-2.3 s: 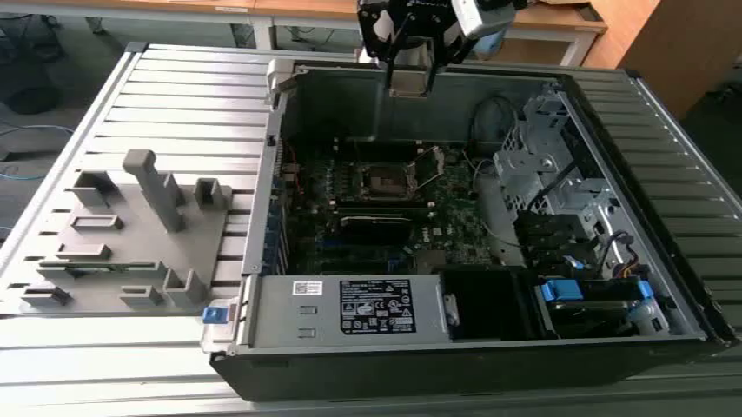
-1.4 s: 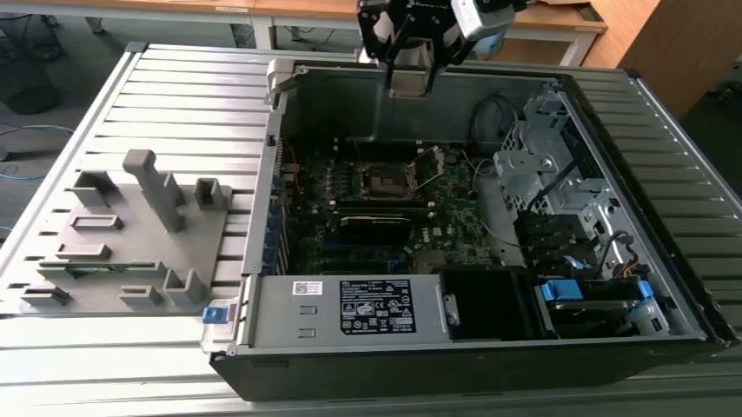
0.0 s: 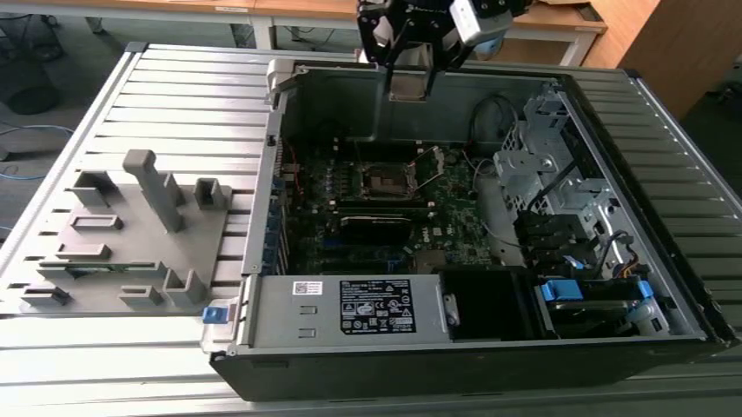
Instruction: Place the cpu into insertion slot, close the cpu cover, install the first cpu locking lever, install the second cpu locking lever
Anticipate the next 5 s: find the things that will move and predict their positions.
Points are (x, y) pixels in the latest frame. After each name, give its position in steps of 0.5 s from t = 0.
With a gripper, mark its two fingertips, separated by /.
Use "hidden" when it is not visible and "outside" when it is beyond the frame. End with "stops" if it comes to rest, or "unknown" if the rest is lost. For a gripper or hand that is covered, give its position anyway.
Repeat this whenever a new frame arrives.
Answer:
square CPU chip: (407, 87) (406, 92) (405, 96) (405, 98) (405, 100) stops
gripper: (423, 93)/(389, 92) (422, 98)/(388, 97) (422, 100)/(388, 99) (421, 103)/(388, 102) (421, 104)/(388, 103) stops

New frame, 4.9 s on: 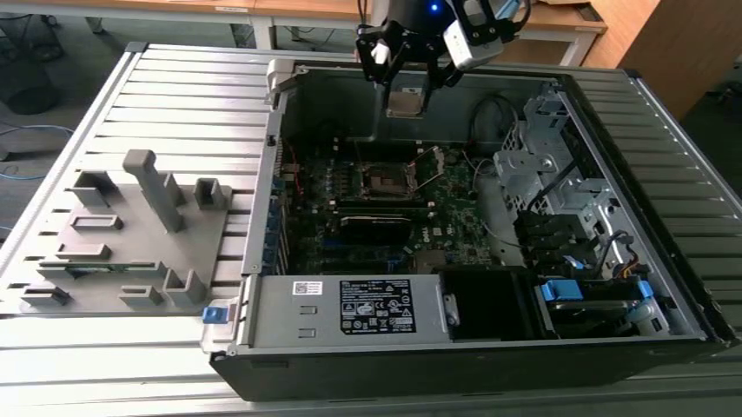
square CPU chip: (403, 104) (403, 105) (403, 106) (403, 107) (403, 109) (402, 112) (402, 114) stops
gripper: (420, 109)/(387, 108) (420, 109)/(387, 108) (420, 109)/(387, 109) (420, 110)/(387, 110) (419, 113)/(387, 113) (418, 118)/(386, 117) stops

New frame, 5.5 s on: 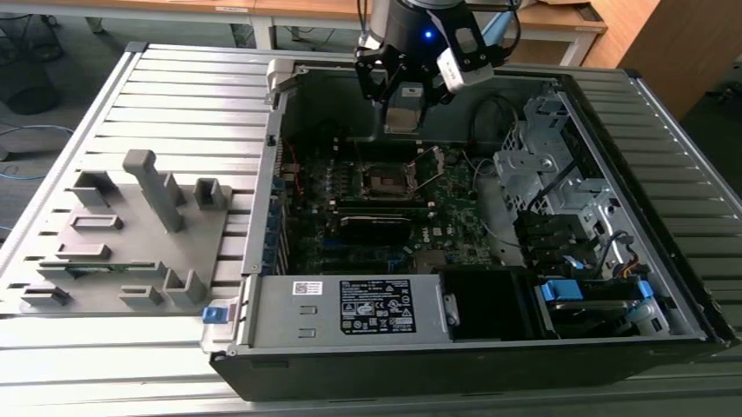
square CPU chip: (401, 119) (401, 120) (401, 121) (401, 122) (401, 122) (401, 122) (400, 124) (399, 127) (399, 129) stops
gripper: (417, 124)/(385, 123) (417, 125)/(385, 124) (417, 125)/(385, 124) (417, 126)/(385, 125) (417, 126)/(385, 125) (417, 126)/(385, 125) (416, 128)/(385, 127) (416, 131)/(384, 130) (414, 134)/(384, 134) stops

